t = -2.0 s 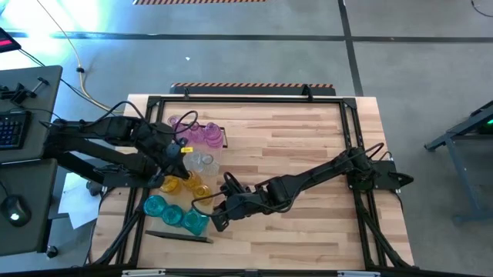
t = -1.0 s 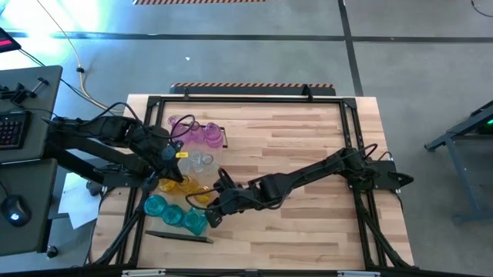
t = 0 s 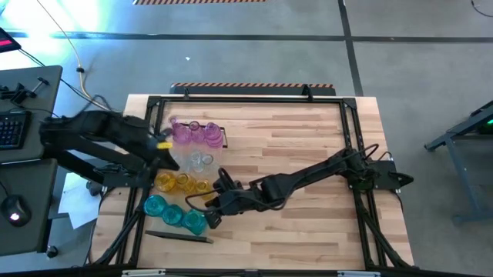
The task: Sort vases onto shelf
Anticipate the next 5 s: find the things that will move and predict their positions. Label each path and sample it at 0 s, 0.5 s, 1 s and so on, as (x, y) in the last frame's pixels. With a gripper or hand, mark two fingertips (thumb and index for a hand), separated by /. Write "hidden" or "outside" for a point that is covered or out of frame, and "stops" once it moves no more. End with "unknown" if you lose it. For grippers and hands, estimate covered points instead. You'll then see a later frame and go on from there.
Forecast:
robot's left gripper: (179, 170)/(179, 172) (143, 136)/(143, 138) (131, 147)/(131, 148) (135, 151)/(135, 152) (134, 150)/(134, 151) (135, 149)/(134, 150) (135, 149)/(134, 150) (134, 150)/(134, 151) (147, 146)/(147, 147) (156, 139)/(156, 140) (163, 133)/(163, 134)
robot's right gripper: (206, 204)/(206, 204) (220, 189)/(220, 189) (237, 194)/(237, 194) (241, 202)/(241, 202) (219, 219)/(219, 219) (212, 223)/(212, 223) (207, 218)/(207, 218) (203, 214)/(203, 214) (203, 213)/(203, 213) (204, 218)/(204, 218) (204, 220)/(204, 220)

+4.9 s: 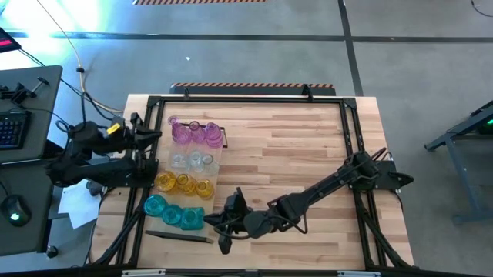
robot's left gripper: (162, 134)/(162, 135) (170, 133)/(170, 134) (178, 140)/(178, 141) (182, 141)/(182, 142) stops
robot's right gripper: (204, 219)/(204, 219) (206, 224)/(206, 224) (206, 226)/(206, 226) (206, 225)/(206, 225) (206, 225)/(206, 225) (207, 227)/(207, 227) (232, 204)/(232, 204) (278, 190)/(278, 190) (302, 187)/(302, 187) (306, 185)/(306, 185) (316, 199)/(316, 199)

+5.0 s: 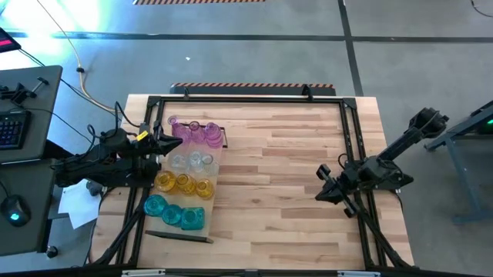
robot's right gripper: (316, 199)/(316, 199) (316, 210)/(316, 210) (314, 211)/(314, 211) (314, 208)/(314, 208) (316, 182)/(316, 182) (311, 161)/(311, 161) stops

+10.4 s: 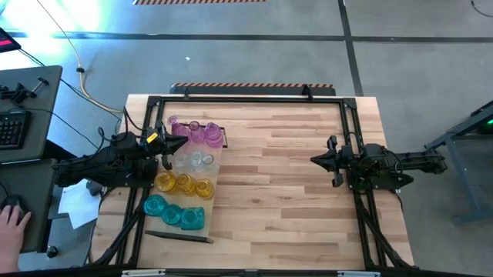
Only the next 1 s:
human hand: (0, 222)/(7, 206) (0, 215)/(8, 203) (1, 212)/(10, 201)

